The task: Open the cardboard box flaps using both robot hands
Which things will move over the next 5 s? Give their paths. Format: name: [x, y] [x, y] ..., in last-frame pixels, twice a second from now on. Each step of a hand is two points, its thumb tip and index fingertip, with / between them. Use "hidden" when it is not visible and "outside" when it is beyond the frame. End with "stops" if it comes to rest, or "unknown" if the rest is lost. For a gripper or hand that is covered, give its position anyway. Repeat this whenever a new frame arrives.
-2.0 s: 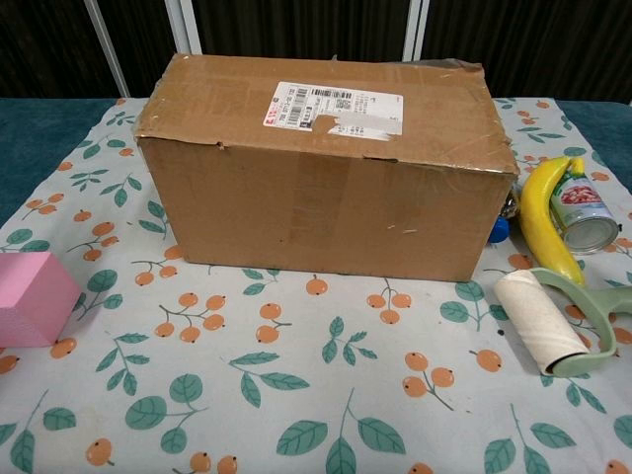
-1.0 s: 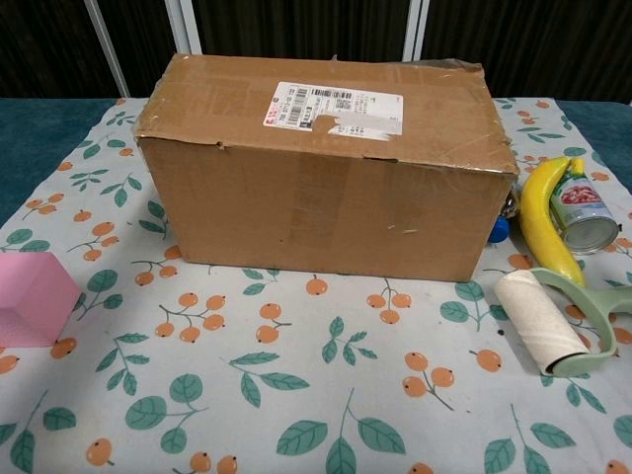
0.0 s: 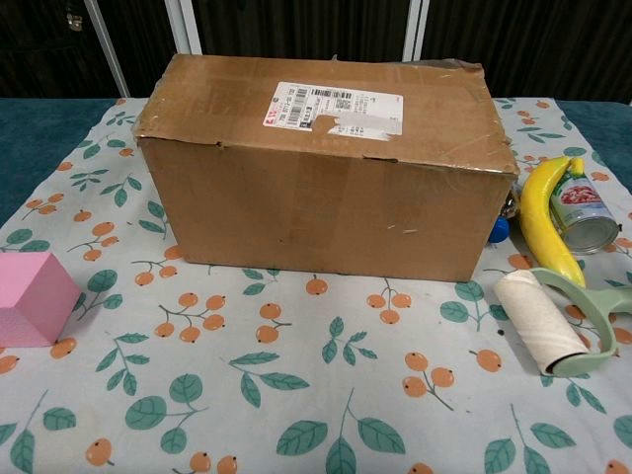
cardboard box: [327, 165] [327, 165] [327, 158] [329, 140] [333, 133] [336, 128] [316, 207] [326, 188] stops
left robot hand: outside [247, 54]/[275, 47] [248, 48]/[268, 42] [251, 12]/[271, 10] outside outside [246, 41]/[288, 36] [255, 32]/[286, 0] [271, 122]/[321, 8] [283, 139]/[337, 28] [277, 132]/[338, 23]

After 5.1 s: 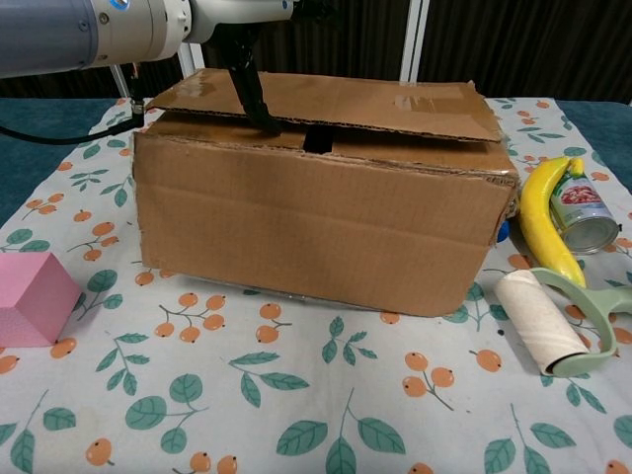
cardboard box: [326, 188] [320, 167] [321, 155] [320, 156] [317, 177] stops
left robot hand: [276, 131]/[338, 22] [283, 54]/[313, 1] outside outside outside outside outside outside outside outside outside
right robot hand: outside outside outside outside outside outside outside outside outside [324, 30]/[297, 69] [322, 47]/[301, 86]

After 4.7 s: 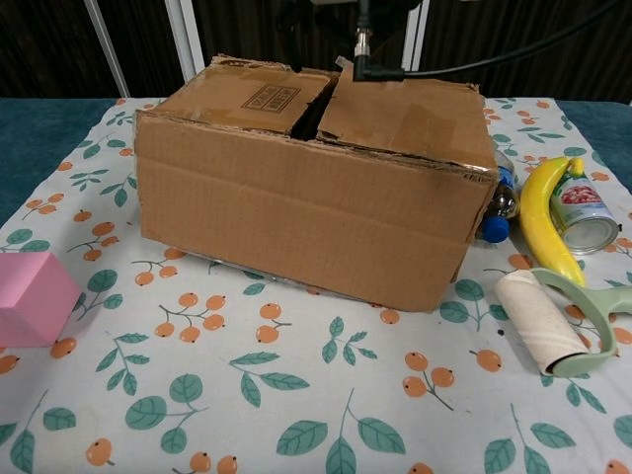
cardboard box: [317, 179] [317, 179] [317, 179] [319, 178] [321, 175] [322, 174] [322, 176] [321, 176] [321, 175] [328, 172] [338, 168]
right robot hand: [324, 30]/[297, 69] [320, 62]/[303, 100] [326, 85]/[313, 123] [347, 71]/[333, 104] [372, 28]/[360, 50] [401, 5]/[383, 24] [441, 0]/[419, 15] [472, 0]/[452, 14] outside outside outside

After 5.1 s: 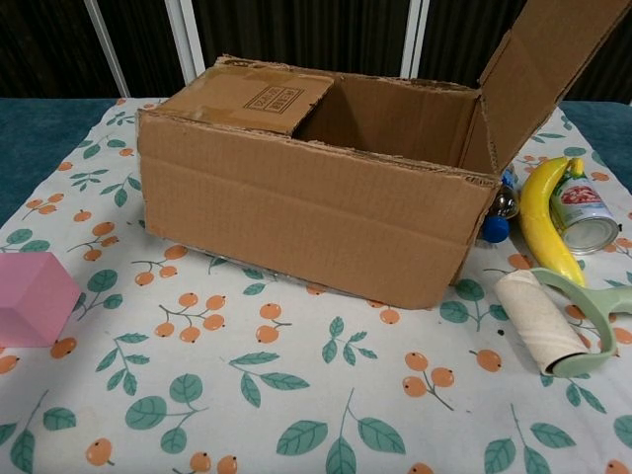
cardboard box: [341, 167] [339, 177] [339, 180] [339, 180] [339, 180] [339, 180] [339, 180] [338, 180] [337, 182] [333, 181] [330, 178]
yellow banana: [544, 220] [546, 233] stops
left robot hand: outside outside outside outside [304, 10]/[352, 41] [344, 58]/[376, 96] [361, 97]/[368, 141] [343, 112]/[337, 150] [338, 130]/[326, 156] [326, 120]/[312, 143] [305, 76]/[294, 103]

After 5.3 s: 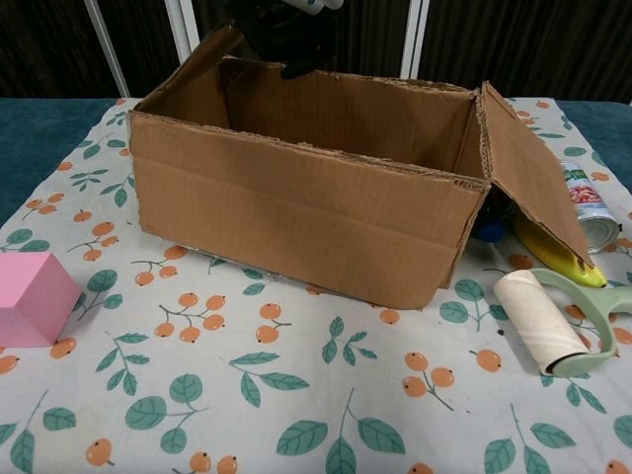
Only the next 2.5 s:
left robot hand: [292, 47]/[283, 76] [216, 7]/[198, 17] outside outside outside outside

